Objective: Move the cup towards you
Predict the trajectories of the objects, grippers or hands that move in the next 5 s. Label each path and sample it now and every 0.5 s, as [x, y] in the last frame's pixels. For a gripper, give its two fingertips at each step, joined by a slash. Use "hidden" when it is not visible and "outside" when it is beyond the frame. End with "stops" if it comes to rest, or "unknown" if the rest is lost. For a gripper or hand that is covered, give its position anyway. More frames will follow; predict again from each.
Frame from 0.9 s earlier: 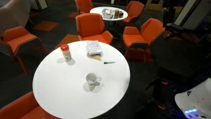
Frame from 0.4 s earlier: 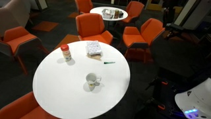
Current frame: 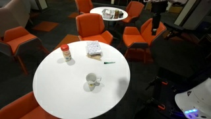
white mug with yellow print: [92, 80] [92, 80] [92, 80] [92, 80] [93, 80] [93, 80] [93, 80] [95, 77] [100, 73] [109, 74] [116, 80]
gripper: [152, 32]/[153, 35] [129, 46]/[127, 51] [116, 57]/[114, 64] [109, 64]/[107, 71] [103, 65]/[100, 73] [97, 69]/[94, 76] [96, 73]/[94, 76] [98, 74]/[98, 74] [101, 67]/[101, 67] [112, 72]/[112, 72] [117, 76]/[117, 76]

